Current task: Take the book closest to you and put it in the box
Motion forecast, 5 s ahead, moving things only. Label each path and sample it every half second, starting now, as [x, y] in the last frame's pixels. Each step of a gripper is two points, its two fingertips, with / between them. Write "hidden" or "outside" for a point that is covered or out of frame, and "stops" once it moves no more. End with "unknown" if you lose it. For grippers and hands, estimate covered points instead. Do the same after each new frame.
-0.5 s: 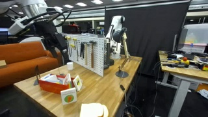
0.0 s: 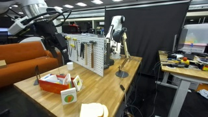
white book with carrot cover: [69, 96] [69, 96] [69, 96] [69, 96] [69, 96] [69, 96] [69, 96] [69, 96] [69, 96] [69, 97] [72, 93]
gripper: [66, 57]/[57, 57] [66, 57]/[57, 57] [66, 60]/[58, 60] [70, 70]/[64, 68] [71, 69]/[64, 67] [73, 76]/[68, 72] [76, 88]/[71, 83] [75, 95]/[70, 89] [73, 98]/[69, 92] [70, 98]/[69, 96] [72, 95]/[71, 94]

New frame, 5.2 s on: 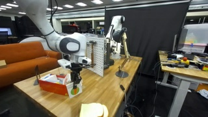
white book with carrot cover: [74, 89] [78, 68] [71, 65] [63, 63] [60, 66] [57, 70] [55, 74] [59, 75] [61, 81] [62, 82] [64, 82]
gripper: [75, 89]/[74, 88] [79, 66]/[78, 66] [73, 56]/[71, 57] [64, 59]/[62, 60] [57, 69]/[55, 69] [55, 73]/[53, 73] [57, 73]/[55, 73] [60, 73]/[59, 73] [63, 78]/[58, 79] [64, 77]/[55, 78] [64, 77]/[55, 78]

